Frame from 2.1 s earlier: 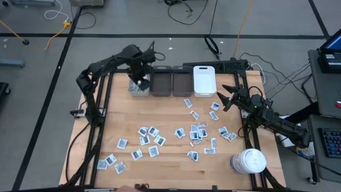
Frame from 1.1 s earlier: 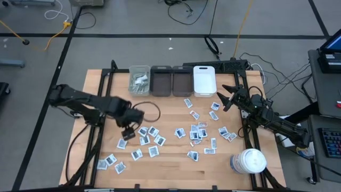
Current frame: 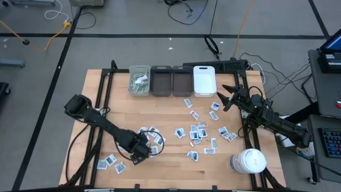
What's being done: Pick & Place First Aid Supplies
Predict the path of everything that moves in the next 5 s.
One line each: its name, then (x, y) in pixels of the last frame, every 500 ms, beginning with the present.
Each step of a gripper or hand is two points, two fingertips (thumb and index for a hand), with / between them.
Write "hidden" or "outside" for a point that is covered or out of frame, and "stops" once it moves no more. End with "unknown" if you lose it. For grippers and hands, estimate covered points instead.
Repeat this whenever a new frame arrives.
white first aid packet: hidden hidden hidden hidden (131, 142) hidden hidden hidden hidden (158, 85) (158, 87)
human hand: outside outside outside outside outside outside outside outside (124, 191)/(129, 185) (131, 191)/(135, 183) (130, 191)/(134, 183)
robot's left gripper: (131, 145)/(136, 154) (132, 147)/(136, 156) (135, 150)/(135, 151) (135, 149)/(135, 149) (132, 143)/(132, 143) (128, 133)/(128, 133) (133, 104)/(133, 104) (140, 86)/(140, 86) (153, 79)/(153, 79) (158, 83)/(158, 83) (156, 81)/(161, 86)

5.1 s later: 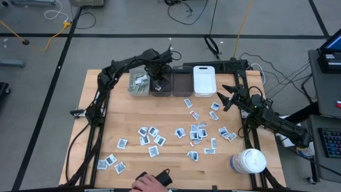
white first aid packet: (160, 140) (160, 140) (160, 140) (160, 140) (160, 140) (160, 140) (160, 140) hidden hidden (152, 132) (158, 111)
robot's left gripper: (156, 81)/(161, 86) (154, 75)/(159, 80) (158, 91)/(159, 99) (161, 116)/(159, 125) (161, 129)/(159, 139) (160, 135)/(157, 144) (162, 135)/(159, 144) (160, 138)/(159, 141) (157, 137)/(157, 137) (151, 129)/(151, 129) (154, 113)/(154, 114)

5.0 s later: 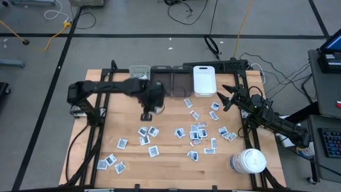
white first aid packet: (158, 109) hidden hidden hidden (160, 82) (160, 83) stops
human hand: outside outside (116, 190)/(124, 183) (125, 190)/(131, 181) (133, 189)/(138, 179) (134, 189)/(139, 179) (134, 190)/(136, 181) (128, 191)/(135, 188) outside outside outside
robot's left gripper: (154, 111)/(154, 112) (148, 85)/(148, 85) (148, 82)/(148, 82) (157, 74)/(157, 74) (160, 82)/(160, 82) (160, 81)/(164, 85) (159, 81)/(164, 87) (158, 81)/(162, 87) (147, 94)/(148, 103) (144, 104)/(142, 114) (149, 115)/(144, 125)

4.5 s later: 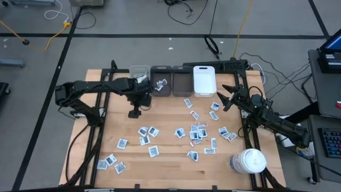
robot's left gripper: (144, 104)/(142, 114) (149, 115)/(144, 125) (156, 122)/(150, 132) (156, 124)/(150, 135) (156, 125)/(151, 135) (155, 129)/(152, 133) (153, 130)/(153, 131) (152, 121)/(152, 122) (152, 111)/(152, 111) (159, 91)/(159, 91) (162, 81)/(162, 82)

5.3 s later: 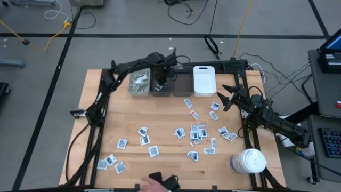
human hand: (139, 190)/(142, 179) (137, 190)/(143, 177) (129, 191)/(142, 174) (131, 191)/(138, 177) (133, 191)/(136, 185) outside outside outside outside outside outside
robot's left gripper: (163, 84)/(163, 84) (162, 84)/(162, 85) (161, 80)/(163, 86) (159, 78)/(161, 85) (158, 78)/(160, 86) (166, 95)/(166, 103) (167, 119)/(164, 128) (161, 145)/(157, 154) (157, 142)/(153, 151) (156, 143)/(152, 152) (157, 147)/(153, 155)

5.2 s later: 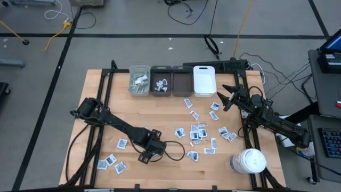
robot's left gripper: (157, 146)/(153, 154) (156, 147)/(153, 153) (155, 149)/(155, 150) (155, 135)/(154, 135) (154, 118)/(154, 119) (155, 92)/(155, 93) (155, 81)/(155, 81) (156, 84)/(157, 85) (156, 79)/(158, 88) (153, 81)/(154, 89) (152, 85)/(153, 93)

